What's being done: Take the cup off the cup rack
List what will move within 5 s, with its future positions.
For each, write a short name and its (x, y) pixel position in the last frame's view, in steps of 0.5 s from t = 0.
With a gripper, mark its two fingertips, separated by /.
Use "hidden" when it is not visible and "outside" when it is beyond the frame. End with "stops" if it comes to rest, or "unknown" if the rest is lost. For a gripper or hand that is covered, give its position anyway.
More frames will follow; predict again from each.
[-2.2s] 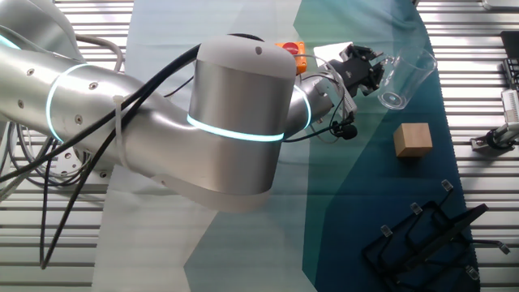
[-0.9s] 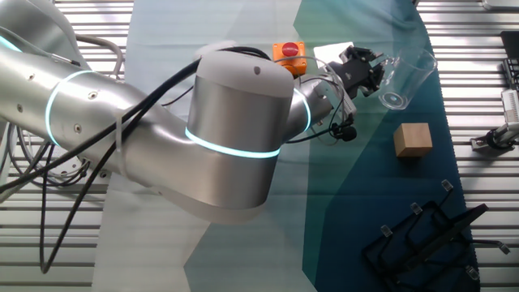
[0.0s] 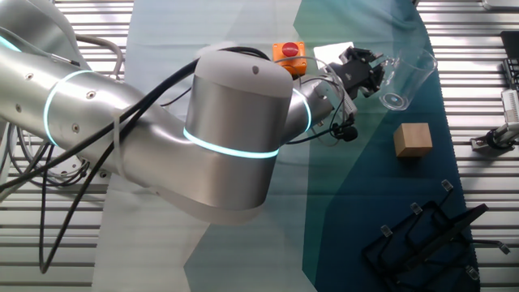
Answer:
gripper: (377, 58)/(380, 62) (376, 57)/(381, 63) (376, 58)/(381, 64) (374, 61)/(379, 67) (370, 66)/(374, 72) (366, 68)/(370, 74) (356, 74)/(360, 80) (341, 82)/(345, 88) (329, 87)/(333, 93) (314, 90)/(318, 97) (308, 98)/(310, 105)

